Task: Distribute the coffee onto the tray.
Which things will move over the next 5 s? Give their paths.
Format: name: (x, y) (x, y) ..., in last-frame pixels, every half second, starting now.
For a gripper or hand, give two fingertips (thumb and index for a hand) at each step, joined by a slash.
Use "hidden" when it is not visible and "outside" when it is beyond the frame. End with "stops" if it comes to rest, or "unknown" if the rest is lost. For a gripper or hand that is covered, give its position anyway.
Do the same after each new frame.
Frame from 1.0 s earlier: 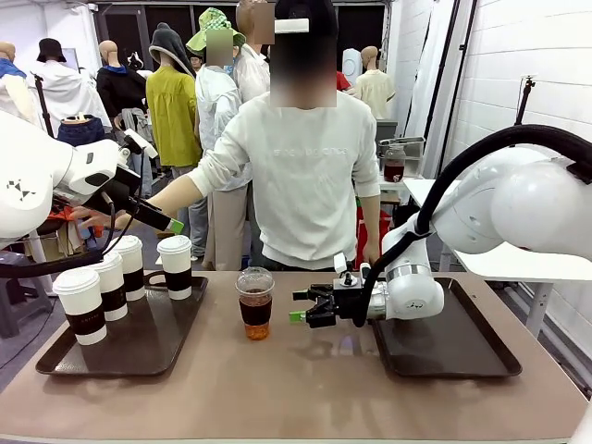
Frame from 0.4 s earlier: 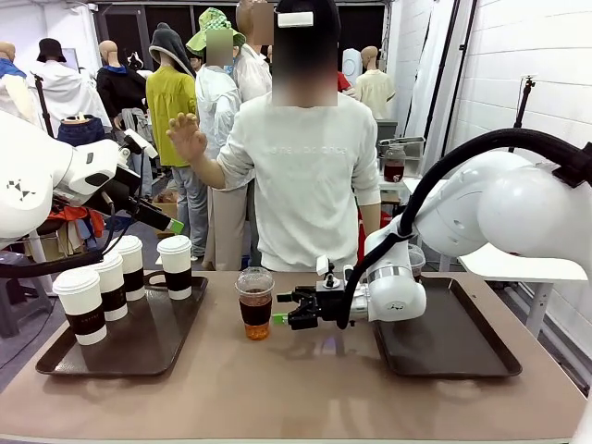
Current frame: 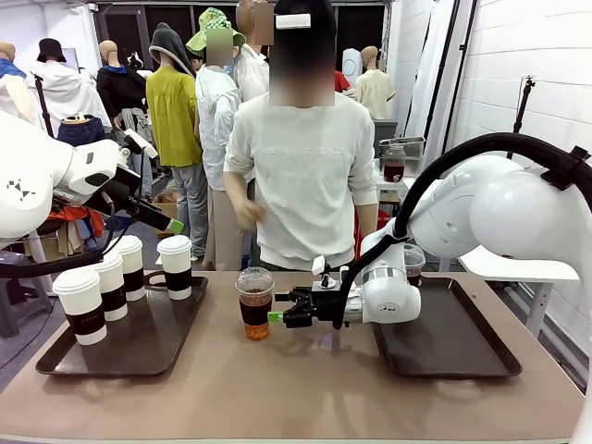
clear lidded cup of coffee with dark sleeve: (255, 303) (255, 303) (254, 303) (251, 303) (249, 303) (248, 302) (265, 279) (297, 265) (318, 265) (327, 268) (352, 273)
hand on the left: (263, 218)/(253, 228) (253, 249)/(247, 261) (248, 267)/(242, 280) outside outside outside outside outside outside outside outside
robot's right gripper: (274, 298)/(268, 316) (269, 299)/(262, 316) (262, 299)/(255, 316) (252, 299)/(245, 315) (244, 302)/(237, 318) (240, 303)/(235, 315) (248, 277)/(244, 286) (288, 266)/(286, 275) (301, 269)/(299, 278) (305, 270)/(303, 279) (344, 273)/(341, 282)

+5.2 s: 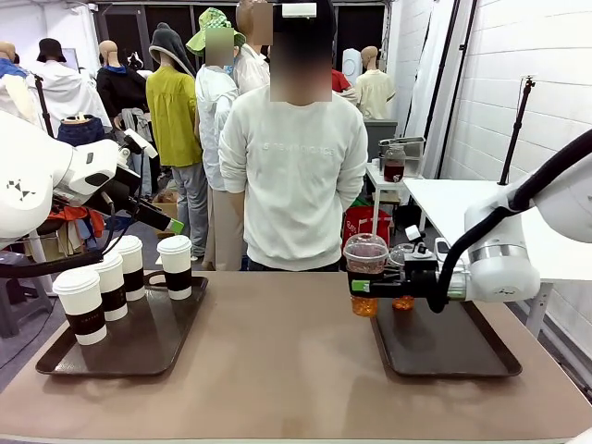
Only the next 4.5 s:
clear lidded cup of coffee with dark sleeve: (365, 275) (398, 281) (405, 302) (408, 314) (408, 317) stops
robot's right gripper: (353, 276)/(351, 285) (384, 282)/(382, 291) (395, 300)/(394, 311) (397, 315)/(397, 327) (397, 316)/(397, 328) (398, 317)/(397, 330) (405, 323)/(406, 340) (419, 320)/(419, 337) (424, 322)/(425, 338) (424, 322)/(425, 338)

